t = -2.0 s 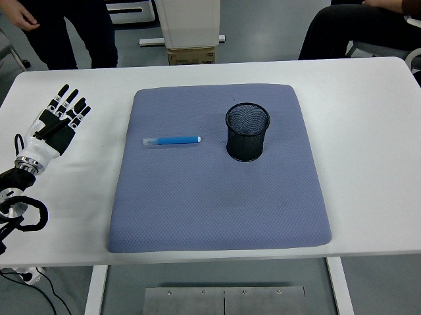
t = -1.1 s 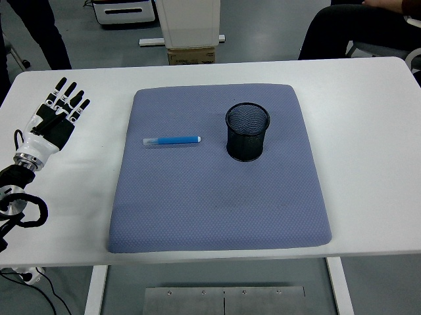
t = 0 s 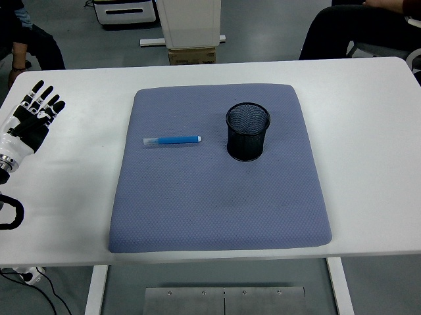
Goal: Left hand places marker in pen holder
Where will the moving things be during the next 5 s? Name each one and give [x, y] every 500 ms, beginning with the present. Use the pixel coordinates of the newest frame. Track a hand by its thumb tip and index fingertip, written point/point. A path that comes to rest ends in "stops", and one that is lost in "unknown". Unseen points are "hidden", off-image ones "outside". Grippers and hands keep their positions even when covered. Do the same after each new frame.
blue marker: [172, 140] [172, 140] [172, 140] [172, 140] [172, 140] [172, 140] [172, 140] [172, 141] [172, 142] [169, 148] [170, 150]
black and white robot hand: [64, 102]/[43, 81] [110, 110]/[100, 70] [121, 114]/[122, 67] [132, 134]/[142, 84] [151, 148]/[170, 99] [161, 159]/[188, 113] [162, 161]/[192, 118] [163, 160]/[192, 122] [164, 160]/[189, 137] [168, 155]/[184, 147] [172, 155]/[185, 150]

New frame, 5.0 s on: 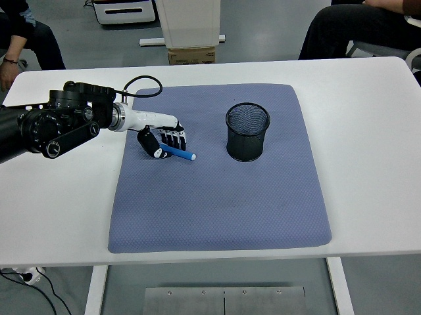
blue marker: [170, 150] [169, 150] [170, 150] [172, 148] [175, 143] [179, 135] [184, 120] [196, 104] [227, 92] [261, 91] [275, 93]
black and white robot hand: [172, 155]/[185, 150] [171, 155]/[182, 152] [172, 155]/[182, 153] [174, 153]/[183, 151] [177, 149]/[185, 147] [182, 140]/[190, 138] [188, 125]/[196, 123] [200, 108]/[208, 105] [230, 96]/[239, 92] [264, 95]/[273, 89] [277, 95]/[286, 89]

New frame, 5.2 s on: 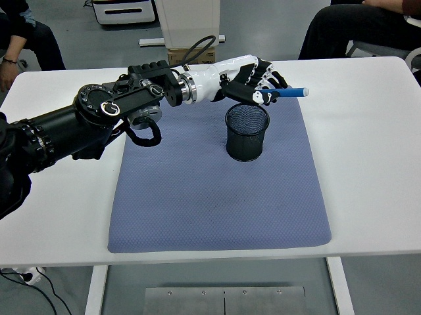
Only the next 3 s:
blue marker: [276, 93] [278, 99] [269, 106] [249, 128] stops
black and white robot hand: [279, 94]/[287, 87] [280, 100]/[286, 92] [278, 101]/[283, 84] [267, 93]/[266, 46] [198, 62]/[185, 20] [112, 59]/[92, 32] [89, 81]/[70, 59]

